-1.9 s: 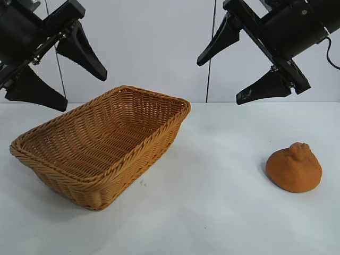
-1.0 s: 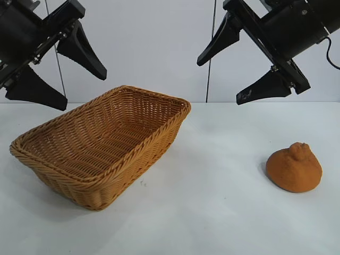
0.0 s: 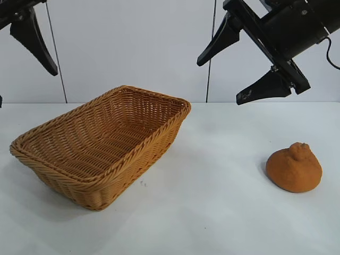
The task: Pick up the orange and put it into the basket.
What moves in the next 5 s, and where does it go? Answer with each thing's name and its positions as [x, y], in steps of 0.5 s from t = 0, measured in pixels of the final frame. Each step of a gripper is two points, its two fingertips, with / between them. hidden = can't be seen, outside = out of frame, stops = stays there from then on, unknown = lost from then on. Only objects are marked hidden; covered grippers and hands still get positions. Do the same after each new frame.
wicker basket: [101, 146] [101, 146] [101, 146] [101, 146] [114, 125] [131, 121] [134, 142] [140, 151] [145, 156] stops
robot's left gripper: [9, 101]/[46, 81] [14, 145]/[50, 121] [27, 179]/[59, 157] [38, 200]/[67, 178] [51, 180]/[55, 176] [56, 137]/[61, 134] [54, 150]/[59, 149] [65, 149]/[70, 147] [76, 163]/[80, 162] [65, 163]/[93, 156] [11, 93]/[43, 93]

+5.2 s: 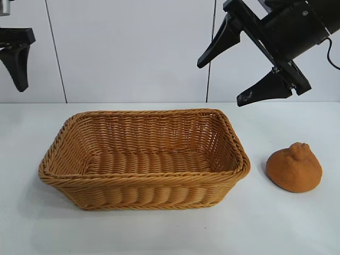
soft orange fruit: [294, 168] [294, 168] [294, 168] [294, 168] [294, 168] [294, 168] [294, 168] [295, 148] [283, 93] [221, 80] [148, 116]
robot's left gripper: outside/[13, 92] outside outside stops
robot's right gripper: [208, 79]/[232, 101] [208, 80]/[232, 102] [208, 80]/[233, 102] [207, 71]/[231, 93] [256, 68]/[287, 77] [292, 82]/[324, 91] [278, 154]/[309, 161] [295, 158]/[296, 158] [297, 81]/[298, 81] [218, 71]/[219, 71] [145, 111]/[146, 111]

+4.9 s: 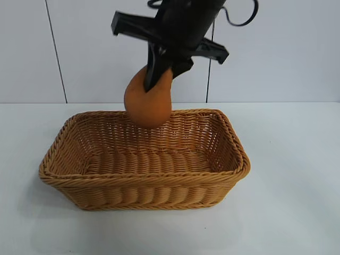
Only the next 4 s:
soft orange fruit: [148, 99] [148, 156] [146, 160] stops
robot's right gripper: [150, 92]/[151, 92] [148, 151]/[149, 151] [142, 135]/[171, 134] [183, 90]/[213, 87] [259, 68]/[289, 67] [326, 68]/outside outside outside outside

